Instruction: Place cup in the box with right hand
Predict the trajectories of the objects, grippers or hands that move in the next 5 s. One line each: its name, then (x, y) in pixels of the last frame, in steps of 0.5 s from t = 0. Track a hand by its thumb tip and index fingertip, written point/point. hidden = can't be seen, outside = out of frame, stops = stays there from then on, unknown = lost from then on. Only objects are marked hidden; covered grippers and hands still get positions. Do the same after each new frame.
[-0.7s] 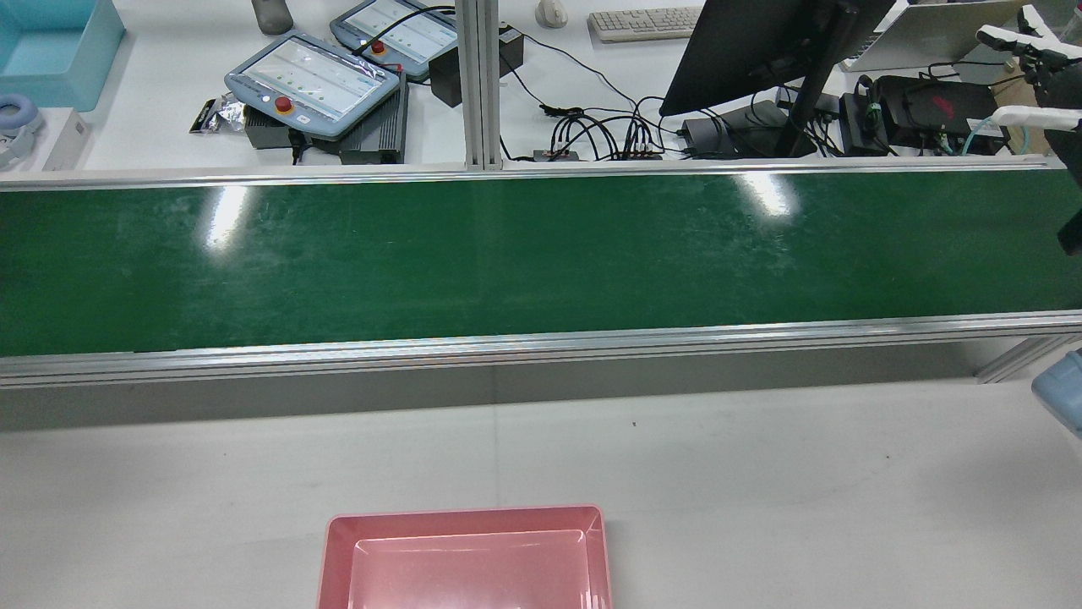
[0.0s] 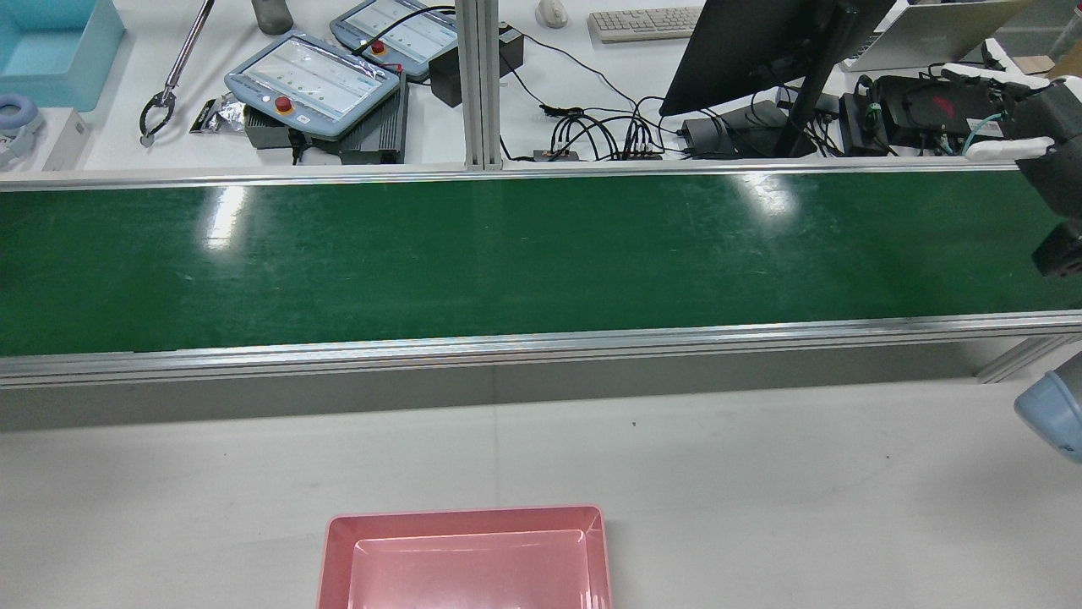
blue plastic cup: hidden hidden hidden (156, 212) (256, 209) (357, 205) (458, 202) (562, 200) (660, 197) (755, 195) (833, 193)
right robot hand: (965, 152)/(943, 71) (949, 163)/(926, 84) (932, 175)/(909, 96) (919, 185)/(895, 107) (909, 196)/(883, 117) (900, 203)/(873, 125) (889, 206)/(863, 132) (874, 212)/(849, 138) (869, 212)/(845, 137) (861, 216)/(836, 144) (844, 222)/(824, 155)

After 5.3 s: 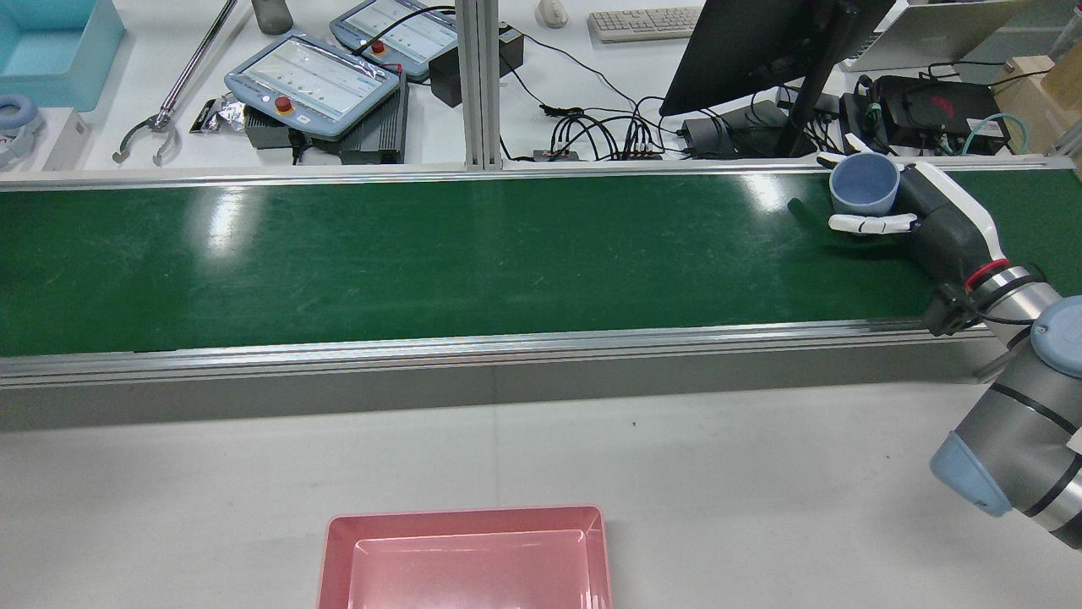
blue plastic cup: (861, 191) (818, 200) (776, 209) (724, 245) (627, 394) (535, 528) (512, 540) (506, 607) hidden hidden hidden
right robot hand: (830, 222)/(818, 159) (792, 240)/(772, 176) (754, 259)/(727, 193) (710, 301)/(670, 234) (642, 441)/(568, 375) (574, 570)/(472, 497) (536, 581)/(451, 450) (543, 606)/(453, 446) (561, 578)/(479, 395) (723, 286)/(696, 165) (895, 160)/(906, 53)

